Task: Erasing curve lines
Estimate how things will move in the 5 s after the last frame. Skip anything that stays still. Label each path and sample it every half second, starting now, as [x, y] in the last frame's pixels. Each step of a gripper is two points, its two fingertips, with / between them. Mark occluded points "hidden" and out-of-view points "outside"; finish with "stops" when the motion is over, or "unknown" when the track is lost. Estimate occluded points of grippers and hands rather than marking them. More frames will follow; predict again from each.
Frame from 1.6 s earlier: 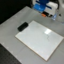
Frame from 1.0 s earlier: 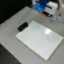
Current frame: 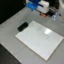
gripper: [33, 11]/[40, 15] [26, 12]/[33, 15] [22, 15]/[29, 18] [20, 17]/[26, 20] [19, 20]/[24, 23] [19, 21]/[24, 25] [19, 21]/[24, 25] [20, 23]/[25, 26] [20, 24]/[25, 27] [20, 25]/[25, 29] [20, 26]/[25, 29]

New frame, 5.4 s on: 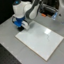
black whiteboard eraser: [23, 27] [23, 27] [23, 25] [25, 24] [29, 24] [34, 25] [38, 27] [42, 28] [45, 29] [46, 30] [47, 30]
gripper: [21, 26]/[25, 29] [22, 27]/[25, 29] [21, 25]/[24, 27] [23, 24]/[25, 26] [28, 23]/[30, 26] [32, 25]/[35, 27] [36, 26]/[38, 29] [42, 27]/[44, 30] [44, 28]/[46, 31] [45, 28]/[46, 32] [46, 28]/[48, 32]

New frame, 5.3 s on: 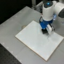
black whiteboard eraser: [48, 30] [48, 30] [48, 32] [48, 33] [48, 34] [48, 36] [48, 38] [49, 40] [50, 43] [51, 44] [53, 42]
gripper: [47, 29]/[48, 32] [47, 29]/[48, 32] [47, 31]/[48, 34] [47, 32]/[48, 35] [47, 33]/[49, 36] [46, 35]/[48, 38] [47, 37]/[49, 40] [47, 39]/[49, 42] [48, 41]/[50, 45] [50, 43]/[51, 46] [51, 42]/[53, 46]

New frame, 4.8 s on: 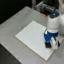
black whiteboard eraser: [52, 44] [53, 39] [54, 35] [51, 35] [49, 35] [48, 36] [48, 37] [48, 39] [48, 39] [47, 41] [48, 42]
gripper: [51, 43]/[52, 47] [52, 38]/[54, 42] [52, 33]/[54, 37] [50, 31]/[51, 35] [47, 33]/[48, 37] [47, 35]/[48, 39] [47, 36]/[48, 40] [46, 37]/[48, 41] [46, 38]/[48, 41] [46, 39]/[47, 43] [46, 42]/[47, 46]

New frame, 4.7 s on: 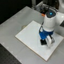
black whiteboard eraser: [47, 41] [48, 42] [50, 35] [47, 29] [42, 25] [37, 24] [32, 23] [28, 23] [26, 23] [25, 24] [24, 25]
gripper: [46, 40]/[47, 44] [46, 42]/[48, 46] [49, 33]/[51, 37] [46, 27]/[48, 31] [40, 24]/[43, 28] [36, 22]/[39, 26] [31, 22]/[34, 25] [25, 22]/[29, 24] [23, 23]/[27, 25] [23, 24]/[26, 26] [22, 25]/[25, 27]

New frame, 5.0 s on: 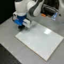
black whiteboard eraser: [24, 25] [23, 26] stops
gripper: [22, 25]/[25, 27] [21, 26]/[24, 28] stops

